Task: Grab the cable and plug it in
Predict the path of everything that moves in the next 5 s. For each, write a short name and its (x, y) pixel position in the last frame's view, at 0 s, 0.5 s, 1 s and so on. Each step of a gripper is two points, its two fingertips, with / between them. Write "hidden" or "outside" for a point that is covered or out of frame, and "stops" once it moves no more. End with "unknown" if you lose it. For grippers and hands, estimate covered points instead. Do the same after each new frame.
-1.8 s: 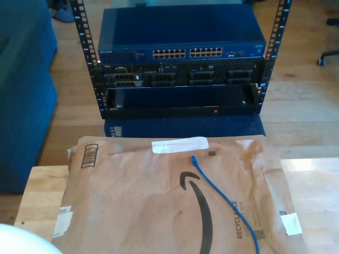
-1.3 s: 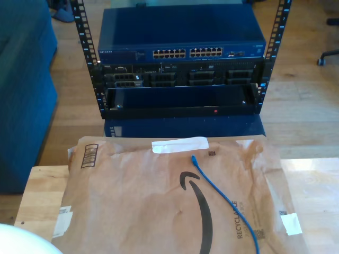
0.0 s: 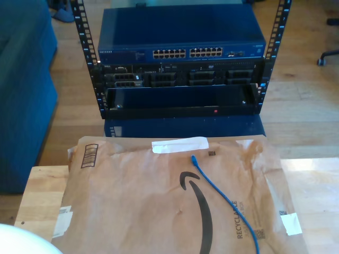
blue ethernet cable: (233, 205) (233, 205) (233, 205) (233, 205) (233, 205) (233, 205) (233, 205) (233, 205) (233, 205) (241, 198) (260, 189)
robot's left gripper: outside outside outside (65, 215)/(73, 186) (104, 195)/(104, 169) (104, 182)/(104, 156) (104, 185)/(104, 159) (103, 189)/(104, 164) (103, 194)/(104, 168) (103, 194)/(104, 168) (119, 183)/(118, 159)
robot's right gripper: outside outside outside (235, 170)/(221, 196) (203, 144)/(187, 167) (211, 149)/(195, 171) (215, 158)/(197, 179) (218, 170)/(197, 189) (213, 170)/(201, 182) (212, 174)/(210, 176) (218, 160)/(217, 162)

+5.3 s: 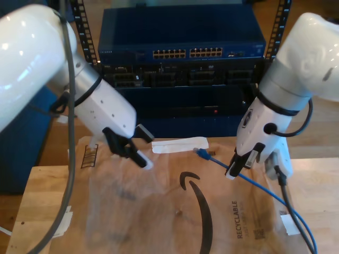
blue ethernet cable: (269, 193) (246, 194) (246, 180) (246, 167) (245, 161) (244, 161) (242, 162) (243, 163) (243, 164) (242, 164) (232, 164)
robot's left gripper: (145, 165)/(146, 141) (159, 140)/(165, 116) (159, 137)/(169, 119) (161, 97)/(173, 82) (160, 99)/(170, 87) (165, 97)/(171, 89) (166, 97)/(171, 90) (165, 94)/(169, 89) (169, 89)/(172, 84) (169, 92)/(172, 88) (168, 93)/(169, 91)
robot's right gripper: (233, 171)/(233, 174) (217, 176)/(217, 178) (212, 156)/(212, 158) (201, 126)/(202, 129) (208, 123)/(209, 125) (206, 123)/(207, 125) (204, 122)/(205, 125) (205, 125)/(206, 127) (204, 125)/(205, 127) (204, 125)/(205, 127) (202, 102)/(212, 127)

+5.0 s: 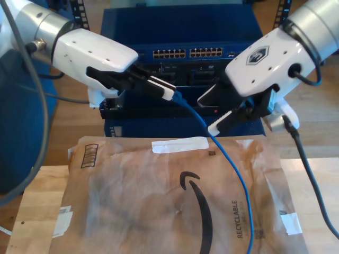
blue ethernet cable: (232, 164) (226, 156) (215, 144) (206, 139) (206, 138) (208, 141) (222, 129) (223, 129) (214, 134) (211, 137) (218, 137)
robot's left gripper: (168, 93)/(169, 91) (151, 83)/(152, 83) (131, 80)/(133, 81) (119, 76)/(122, 77) (115, 74)/(119, 74) (114, 75)/(118, 76) (113, 74)/(118, 75) (113, 70)/(117, 71) stops
robot's right gripper: (202, 102)/(212, 127) (236, 18)/(233, 69) (177, 18)/(176, 75) (127, 63)/(134, 116) (137, 51)/(139, 99) (126, 59)/(128, 99) (135, 62)/(135, 81) (133, 63)/(133, 81) (129, 64)/(129, 82) (127, 66)/(127, 85) (127, 72)/(127, 79)

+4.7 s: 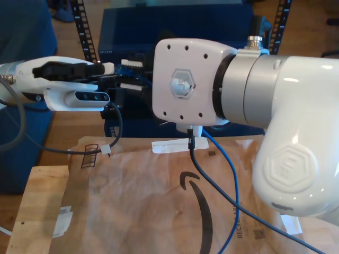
blue ethernet cable: (211, 138) (224, 135) (276, 132) (281, 138) (286, 145) (291, 151) (287, 152) (283, 153) (275, 153) (260, 151) (255, 149)
robot's left gripper: (113, 71)/(117, 72) (99, 69)/(121, 73) (41, 77)/(62, 75) outside/(5, 209) outside outside outside outside outside stops
robot's right gripper: (127, 67)/(127, 84) (127, 74)/(127, 80) (195, 47)/(194, 52) (252, 70)/(251, 74) (245, 67)/(245, 71) (241, 66)/(242, 70) (242, 66)/(242, 71) (233, 74)/(233, 78) (217, 82)/(218, 86) (180, 94)/(181, 98) (187, 87)/(188, 90)

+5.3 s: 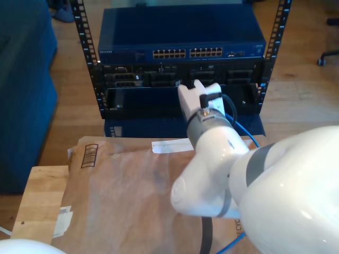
blue ethernet cable: (256, 148) (257, 145) (260, 144) (260, 138) (260, 134) (259, 132) (258, 131) (258, 130) stops
robot's right gripper: (183, 86)/(184, 90) (187, 81)/(188, 84) (206, 75)/(206, 78) (221, 62)/(221, 65) (225, 62)/(225, 65) (219, 60)/(219, 63) (220, 58)/(220, 61) stops

